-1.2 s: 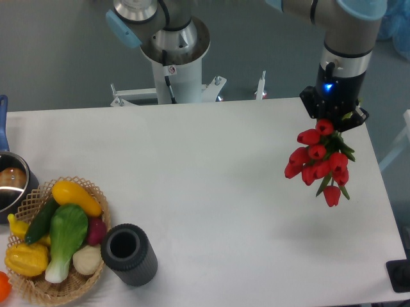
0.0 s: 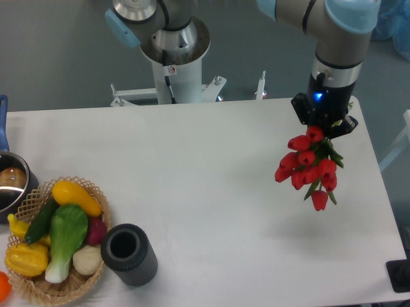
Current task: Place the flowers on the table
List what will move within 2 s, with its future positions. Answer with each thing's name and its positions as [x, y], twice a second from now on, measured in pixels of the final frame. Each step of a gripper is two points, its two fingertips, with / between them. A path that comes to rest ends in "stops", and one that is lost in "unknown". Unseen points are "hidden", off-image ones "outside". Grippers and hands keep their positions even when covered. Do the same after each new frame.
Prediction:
bouquet of red tulips: [310, 165] [287, 190] [264, 215] [253, 214] [253, 213]
gripper: [317, 140]/[317, 140] [294, 170]/[294, 170] [285, 184]/[275, 179] [294, 191]/[265, 174] [327, 183]/[290, 167]

